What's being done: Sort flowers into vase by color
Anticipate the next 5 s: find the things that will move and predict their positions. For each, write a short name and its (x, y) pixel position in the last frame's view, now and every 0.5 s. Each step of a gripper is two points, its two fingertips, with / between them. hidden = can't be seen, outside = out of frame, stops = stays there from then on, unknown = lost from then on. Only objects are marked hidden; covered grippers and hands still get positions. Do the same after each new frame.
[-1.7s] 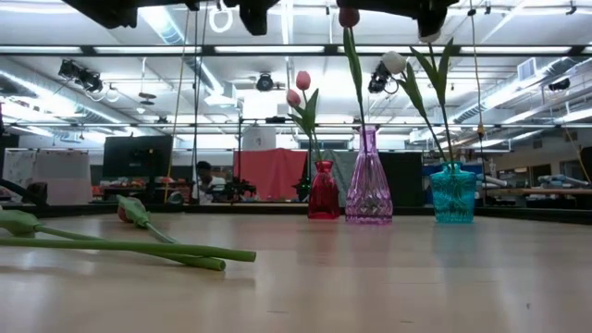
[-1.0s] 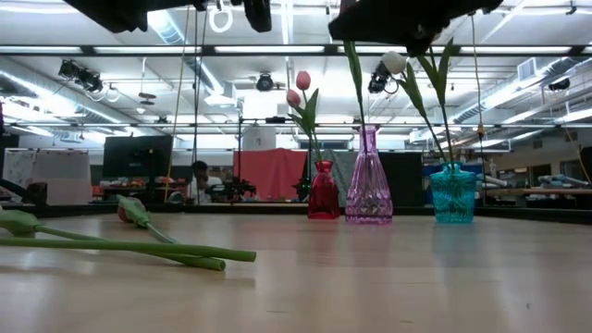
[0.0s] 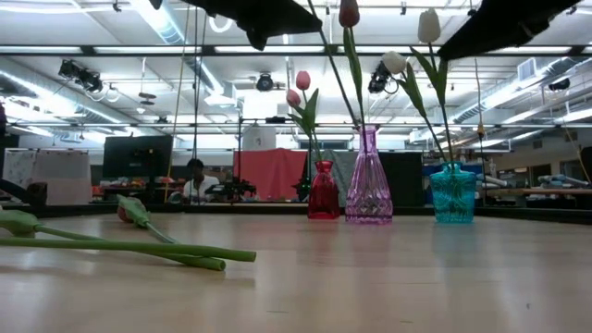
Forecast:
dark red tulip: (321, 32) (332, 32) (343, 32) (348, 36) (351, 43) (353, 54) (356, 64) (350, 81) (343, 96) stops
robot's left gripper: (320, 25)/(320, 25) (323, 34)/(323, 34) (345, 44)/(345, 44) (348, 15)/(348, 15) (353, 55)/(353, 55) (365, 87)/(365, 87) (364, 100)/(364, 100) (351, 115)/(354, 113) (331, 86)/(330, 82) (182, 169)/(161, 167) (161, 206)/(132, 211)
robot's right gripper: (439, 58)/(443, 61) (432, 62)/(428, 69) (421, 55)/(419, 61) (421, 64)/(419, 67) (417, 62)/(416, 66) (416, 60)/(415, 64) (416, 59)/(415, 63) (415, 58)/(415, 63) (416, 58)/(415, 64) (415, 51)/(414, 60) (380, 37)/(378, 45)

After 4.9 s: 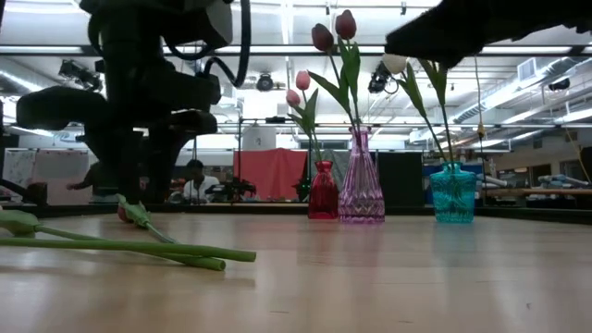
dark red tulip: (142, 220) (142, 220) (142, 220) (142, 220) (139, 224) (204, 154) (232, 122) (246, 107) (259, 93) hidden hidden
robot's left gripper: (162, 201)/(135, 205) (162, 218)/(141, 223) (145, 227)/(137, 229) (156, 230)/(127, 238) (141, 226)/(139, 227) (217, 157)/(217, 157) (240, 114)/(240, 115) (246, 104)/(241, 109) (259, 101)/(256, 100) outside outside
robot's right gripper: (387, 43)/(385, 52) (349, 39)/(348, 48) (331, 42)/(330, 51) (331, 44)/(330, 54) (331, 43)/(330, 53) (330, 66)/(330, 77) (302, 112)/(307, 120) (306, 127)/(307, 128) (317, 85)/(317, 85) (313, 2)/(314, 2) (308, 18)/(310, 20)

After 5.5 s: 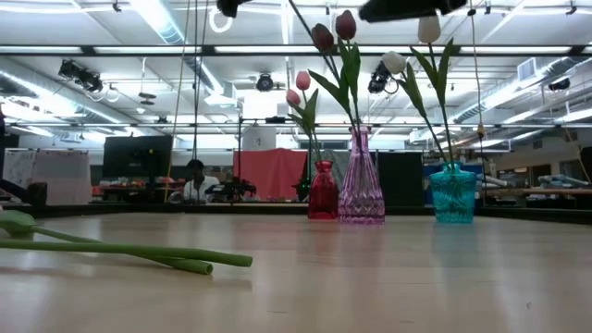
purple glass vase: (361, 181) (361, 181) (361, 181) (361, 181) (362, 181) (361, 181) (361, 181) (361, 181) (362, 181) (362, 181) (327, 173)
dark red tulip: (352, 89) (352, 89) (352, 89) (351, 89) (349, 89) (348, 89) (347, 89) (347, 88) (349, 86) (350, 84) (321, 78)
dark red tulip: (342, 97) (342, 97) (342, 97) (343, 96) (344, 93) (343, 90) (343, 88) (342, 86) (343, 84) (343, 82) (313, 76)
dark red tulip: (298, 17) (316, 25) (335, 34) (354, 60) (363, 80) (363, 77) (363, 76) (363, 75) (364, 73) (365, 71) (333, 65)
robot's left gripper: outside (338, 10)/(338, 10) (348, 31)/(348, 31) (364, 92)/(365, 92) (366, 116)/(369, 115) (353, 79)/(359, 77) (282, 74)/(281, 71) (294, 119)/(301, 115) (336, 139)/(357, 133) (363, 148)/(380, 144) (351, 142)/(358, 140)
robot's right gripper: (358, 17)/(366, 20) (418, 52)/(424, 59) (420, 51)/(425, 60) (408, 48)/(414, 58) (408, 48)/(412, 59) (409, 48)/(413, 59) (409, 46)/(411, 59) (385, 66)/(389, 76) (404, 42)/(404, 54) stops

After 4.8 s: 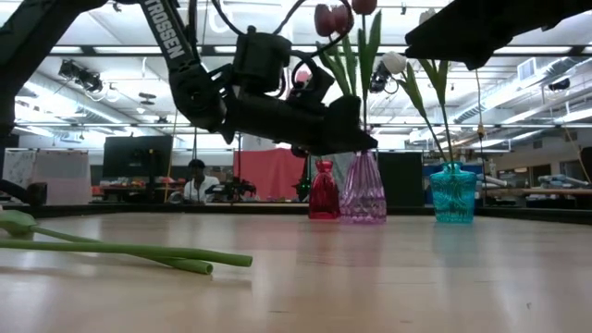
purple glass vase: (363, 181) (275, 161) (236, 175) (229, 184) stops
dark red tulip: (351, 83) (276, 69) (239, 100) (230, 109) stops
dark red tulip: (343, 80) (268, 70) (230, 100) (220, 112) stops
dark red tulip: (365, 70) (285, 57) (249, 93) (240, 105) stops
pink tulip: (312, 123) (312, 123) (312, 123) (312, 123) (312, 123) (312, 123) (312, 123) (312, 123) (313, 123) (325, 113) (333, 102)
pink tulip: (307, 132) (307, 132) (307, 132) (307, 132) (307, 132) (307, 132) (307, 132) (307, 132) (309, 132) (323, 123) (333, 115)
robot's left gripper: (368, 146)/(375, 144) (285, 131)/(291, 129) (240, 148)/(246, 148) (236, 159)/(245, 157) (216, 148)/(226, 147) (219, 149)/(226, 147) (293, 147)/(305, 145) (315, 172)/(340, 171) (319, 175)/(343, 176) (335, 172)/(346, 173) (304, 166)/(311, 162)
robot's right gripper: (406, 42)/(406, 55) (412, 33)/(410, 48) (401, 33)/(401, 48) (400, 36)/(399, 50) (403, 37)/(402, 52) (394, 42)/(396, 57) (386, 40)/(386, 55) (390, 37)/(389, 52) (391, 36)/(390, 52) (392, 38)/(391, 54) (399, 31)/(396, 48)

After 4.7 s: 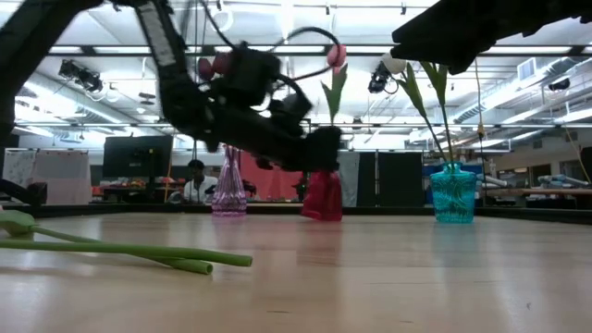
pink tulip: (333, 106) (333, 100) (333, 93) stops
pink tulip: (68, 239) (68, 239) (68, 239) (68, 239) (68, 239) (69, 232) (73, 221) (163, 126) (215, 83) (222, 80) (220, 80)
long green tulip stem: (113, 249) (113, 249) (113, 249) (113, 249) (113, 249) (116, 245) (121, 239) stops
robot's left gripper: (327, 168)/(338, 168) (303, 159)/(307, 153) (336, 156)/(343, 153) (322, 165)/(333, 164) (203, 181)/(171, 158) (63, 233)/outside (22, 242)/(17, 242) (178, 108)/(177, 108) (214, 87)/(214, 87) (224, 83)/(224, 83) (227, 81)/(226, 82)
robot's right gripper: (392, 39)/(391, 54) (395, 29)/(393, 46) (392, 33)/(390, 49) (393, 38)/(391, 54) (394, 37)/(392, 53) (393, 35)/(392, 52) (394, 30)/(391, 48) (379, 31)/(375, 47) (337, 33)/(338, 44) (333, 61)/(334, 66) (333, 72)/(334, 72)

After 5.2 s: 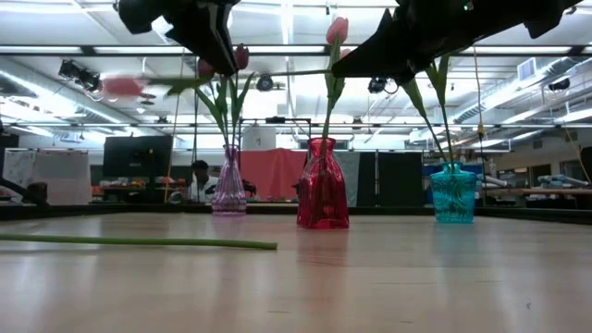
pink tulip: (219, 80) (251, 60) hidden hidden (335, 6) (321, 23) (306, 40) (296, 57) (296, 62) (285, 54) (284, 54)
robot's left gripper: (237, 73)/(233, 76) (264, 83)/(259, 82) (282, 25)/(282, 19) outside outside (291, 2)/(291, 1) (305, 47)/(305, 46) (317, 115)/(318, 114) (315, 110)/(317, 104) (294, 104)/(294, 99) (280, 125)/(272, 129)
robot's right gripper: (333, 72)/(334, 73) (341, 61)/(341, 61) outside outside outside/(351, 6) (379, 44)/(380, 54) stops

